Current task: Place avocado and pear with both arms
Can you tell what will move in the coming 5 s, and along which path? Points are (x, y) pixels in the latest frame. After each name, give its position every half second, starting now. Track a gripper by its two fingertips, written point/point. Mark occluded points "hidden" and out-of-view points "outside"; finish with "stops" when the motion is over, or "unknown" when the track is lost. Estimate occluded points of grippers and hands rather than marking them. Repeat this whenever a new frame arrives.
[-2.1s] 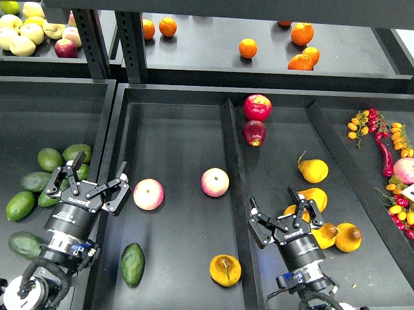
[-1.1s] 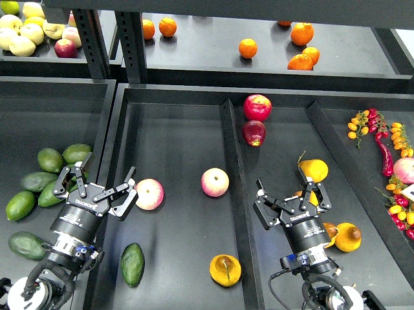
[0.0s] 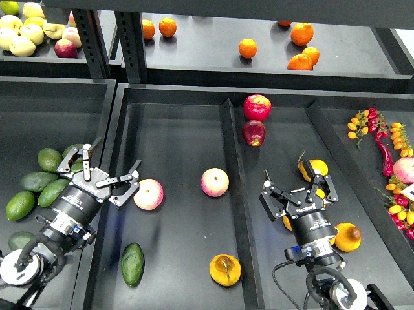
green avocado: (133, 264) (133, 264) (133, 264) (133, 264) (133, 264) (136, 266) (138, 268) (143, 269) (140, 258) (108, 208) (63, 186)
left gripper: (100, 139)/(140, 161) (160, 171)/(155, 212) (164, 185)/(143, 214) (144, 236)/(110, 239) (149, 249)/(115, 253) (158, 257)/(122, 262) (158, 260)/(123, 265) (156, 261)/(131, 265) (150, 249)/(127, 255) (116, 199)/(93, 207) (72, 177)/(49, 189)
right gripper: (266, 170)/(306, 161) (273, 154)/(313, 148) (271, 145)/(311, 138) (270, 140)/(309, 134) (270, 140)/(309, 133) stops

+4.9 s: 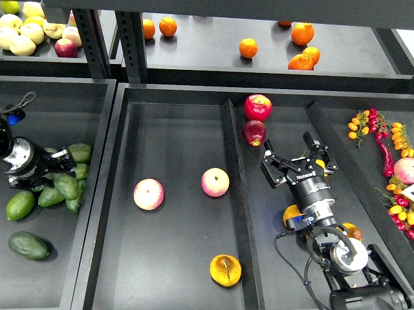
green avocado: (65, 183) (54, 202) (53, 214) (61, 223) (60, 219) stops
left gripper: (74, 174)/(51, 185) (63, 192)/(39, 205) (61, 204)/(39, 217) (67, 207)/(43, 223) (73, 183)/(46, 206) (80, 149)/(59, 181) (103, 135)/(131, 163) (100, 146)/(134, 167) (98, 147)/(132, 170) (100, 149)/(133, 171) (102, 149)/(135, 172)
right gripper: (267, 141)/(306, 134) (267, 141)/(305, 134) (267, 142)/(305, 134) (267, 142)/(305, 134) (267, 143)/(305, 135) (266, 144)/(305, 136) (238, 160)/(276, 147) (217, 225)/(233, 184) (231, 255)/(233, 213) (231, 277)/(225, 235) (225, 285)/(220, 245)

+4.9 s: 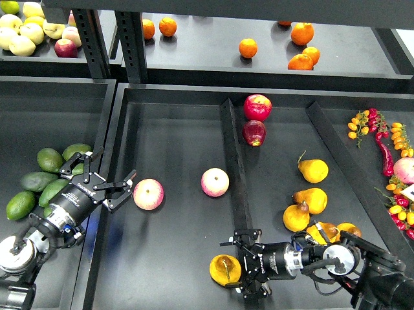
yellow pear: (225, 270) (225, 270) (226, 268) (220, 255) (250, 252) (274, 255) (282, 262) stops
left gripper: (102, 149)/(135, 172) (103, 149)/(136, 172) (104, 149)/(137, 173) (105, 149)/(138, 173) (107, 153)/(139, 176) (108, 154)/(140, 178) (109, 155)/(140, 179) (109, 157)/(141, 181) (109, 158)/(141, 181) (112, 159)/(142, 183) (112, 161)/(143, 186)
right gripper: (226, 285)/(221, 244) (218, 284)/(215, 253) (217, 277)/(215, 254) (210, 261)/(208, 244) (241, 257)/(240, 241) (264, 260)/(264, 244) (271, 267)/(272, 249) (273, 275)/(276, 244) (277, 260)/(283, 221) (274, 223)/(288, 185) (231, 179)/(259, 151)

